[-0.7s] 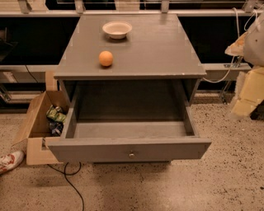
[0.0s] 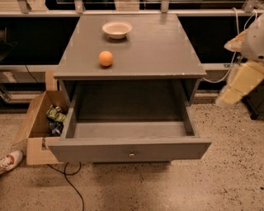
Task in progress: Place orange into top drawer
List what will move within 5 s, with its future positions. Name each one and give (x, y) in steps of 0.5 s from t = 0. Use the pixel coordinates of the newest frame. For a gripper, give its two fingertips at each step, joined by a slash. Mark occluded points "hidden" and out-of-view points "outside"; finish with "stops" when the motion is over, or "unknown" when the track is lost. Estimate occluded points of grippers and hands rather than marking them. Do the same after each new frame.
robot gripper: (220, 103)/(226, 46) (206, 89)/(217, 40) (186, 77)/(201, 34) (168, 69)/(185, 31) (155, 67)/(175, 30) (140, 68)/(158, 36) (129, 67)/(146, 38) (119, 69)/(135, 40) (109, 70)/(124, 43) (102, 70)/(114, 47) (102, 65)/(107, 53)

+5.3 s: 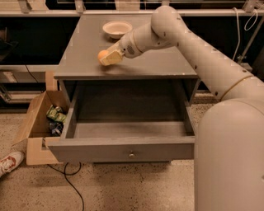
orange: (105, 57) (117, 57) (121, 58) (125, 70) (129, 86) (134, 104) (139, 113) (140, 112) (138, 111) (134, 109) (137, 113)
robot gripper: (102, 62)/(107, 52) (115, 62)/(120, 50) (118, 63)/(123, 50) (122, 74)/(127, 63) (126, 90)/(131, 80) (130, 108)/(136, 99) (135, 117)/(141, 108) (135, 116)/(142, 108) (134, 114)/(140, 107) (130, 111)/(137, 105) (126, 114)/(137, 104)

